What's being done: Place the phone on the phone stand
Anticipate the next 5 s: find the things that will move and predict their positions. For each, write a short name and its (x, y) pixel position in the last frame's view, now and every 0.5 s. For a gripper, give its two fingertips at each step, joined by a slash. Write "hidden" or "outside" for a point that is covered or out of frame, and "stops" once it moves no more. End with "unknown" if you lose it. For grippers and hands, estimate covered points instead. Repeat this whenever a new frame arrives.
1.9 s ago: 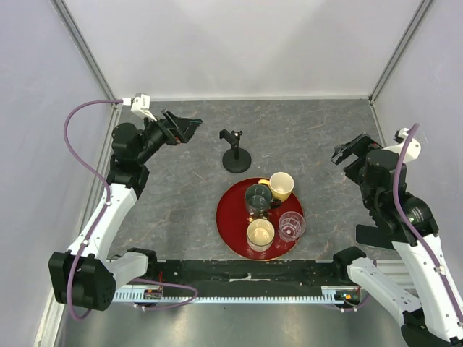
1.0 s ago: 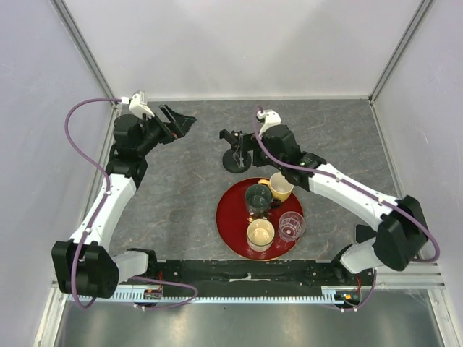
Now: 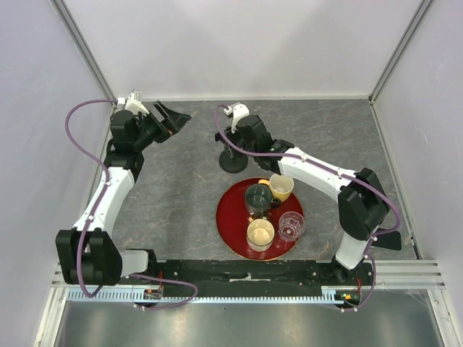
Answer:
black smartphone: (378, 237) (378, 237) (378, 237) (378, 237) (378, 237) (378, 237) (378, 237) (378, 237) (376, 229) (373, 222) (374, 215)
black phone stand: (232, 153) (218, 172) (211, 181) stops
robot's left gripper: (176, 125)/(189, 117) (180, 129)/(189, 119) (182, 128)/(190, 118) (182, 128)/(190, 118) (184, 128)/(192, 119) stops
robot's right gripper: (227, 147)/(232, 144) (213, 172)/(215, 167) (209, 178)/(223, 159) (240, 152)/(265, 145) (365, 185)/(372, 209) (393, 229)/(390, 253) (385, 227)/(383, 251) (385, 226)/(384, 250) (375, 216)/(381, 239) (375, 214)/(379, 232) (375, 215)/(379, 232)

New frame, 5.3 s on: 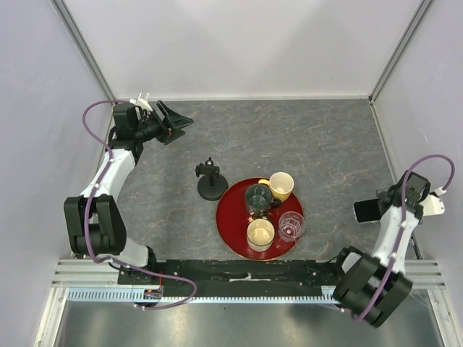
black smartphone: (377, 209) (361, 186) (344, 160) (320, 150) (281, 165) (267, 173) (269, 170) (267, 167) (260, 164) (247, 156) (241, 155)
robot's left gripper: (185, 131)/(192, 121) (200, 126)/(208, 120) (230, 132)/(237, 140) (251, 152)/(260, 164) (250, 154)/(265, 168) (253, 154)/(266, 165) (256, 160)/(268, 174) (264, 170)/(266, 173) (259, 168)/(260, 169) (241, 156)/(241, 156) (243, 163)/(244, 164)
robot's right gripper: (383, 201)/(387, 220) (361, 162)/(371, 176) (343, 150)/(354, 160) (321, 137)/(329, 145) (280, 152)/(289, 164) (264, 162)/(275, 174) (281, 153)/(288, 165) (264, 156)/(273, 168) (261, 152)/(282, 157) (273, 165)/(301, 161) (238, 191)/(252, 175)

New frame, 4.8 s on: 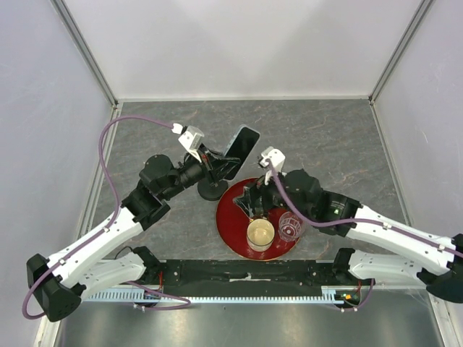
black smartphone: (239, 153) (246, 159) (248, 163) (252, 164) (253, 166) (252, 171) (246, 182) (246, 186) (247, 188) (235, 166) (199, 145)
robot's left gripper: (239, 157)/(239, 158) (245, 164)/(245, 165) (247, 168)/(247, 169) (251, 170)/(251, 171) (251, 171)/(251, 172) (257, 156)/(258, 169) (255, 168)/(252, 184) (255, 174)/(253, 182) (255, 175)/(254, 179) (245, 155)/(246, 155) (196, 129)/(197, 129)
robot's right gripper: (235, 197)/(255, 180) (243, 195)/(248, 177) (235, 197)/(236, 187) (235, 189)/(237, 182) (235, 181)/(235, 181) (242, 186)/(243, 185) (243, 200)/(243, 199) (244, 204)/(245, 202) (246, 204)/(246, 202) (245, 195)/(260, 179) (218, 190)/(240, 183)

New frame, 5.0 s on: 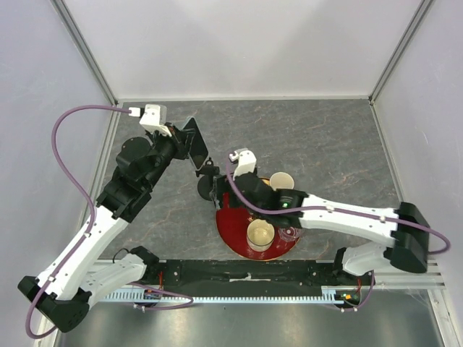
black smartphone: (195, 143) (186, 144) (187, 143) (188, 146) (188, 151) (190, 150) (189, 144) (191, 150) (189, 148) (192, 148) (200, 150)
robot's left gripper: (192, 128)/(193, 129) (178, 129)/(180, 129) (182, 128)/(183, 128) (182, 128)/(183, 128) (185, 139)/(186, 139) (187, 139)/(188, 139) (182, 125)/(183, 125) (185, 136)/(186, 136) (182, 134)/(183, 134) (186, 134)/(186, 134) (199, 136)/(200, 136)
robot's right gripper: (214, 191)/(236, 184) (217, 179)/(228, 177) (225, 173)/(232, 171) (218, 180)/(230, 175) (228, 169)/(233, 167) (226, 174)/(237, 165) (224, 179)/(231, 172) (224, 174)/(231, 169) (220, 171)/(229, 164) (223, 163)/(223, 163) (220, 159)/(220, 159)

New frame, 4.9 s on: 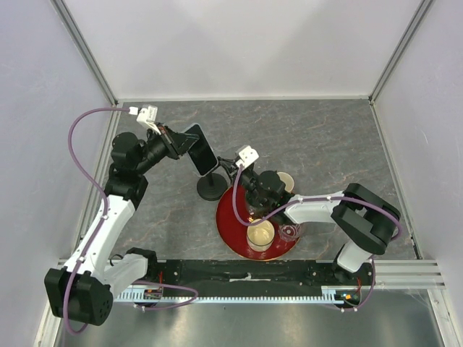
robot's left gripper: (197, 135)/(197, 135) (197, 137)/(198, 137) (192, 134)/(193, 135) (195, 136)/(195, 136) (195, 136)/(195, 136) (195, 136)/(195, 136) (195, 136)/(196, 137) (188, 134)/(189, 134) stops
robot's right gripper: (222, 160)/(222, 160) (217, 164)/(221, 160) (218, 164)/(221, 161) (217, 163)/(221, 160) (218, 163)/(222, 158) (218, 163)/(225, 156) (218, 165)/(228, 153) (222, 159)/(232, 148) (220, 163)/(228, 154) (219, 166)/(225, 159) (218, 164)/(224, 157)

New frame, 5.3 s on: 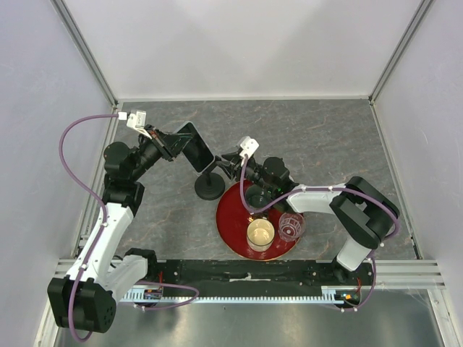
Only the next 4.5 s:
black smartphone: (196, 147) (198, 149) (208, 158) (221, 164) (224, 159) (222, 159) (219, 160) (213, 157) (199, 151) (188, 150)
black phone stand: (210, 180) (210, 179) (209, 178) (207, 179) (205, 181) (205, 181) (205, 181) (202, 177) (194, 173) (187, 174)
robot's left gripper: (190, 133)/(191, 133) (191, 133)/(191, 133) (204, 142)/(205, 143) (226, 151)/(226, 152) (228, 150)/(228, 151) (225, 151)/(225, 152) (222, 150)/(222, 151) (222, 145)/(223, 145) (203, 137)/(204, 137) (185, 140)/(186, 140)
robot's right gripper: (217, 162)/(222, 156) (218, 158)/(218, 158) (216, 155)/(216, 155) (213, 157)/(213, 157) (213, 157)/(213, 157) (214, 156)/(214, 156) (214, 156)/(214, 156) (222, 149)/(222, 149) (213, 158)/(213, 158) (248, 145)/(257, 142)

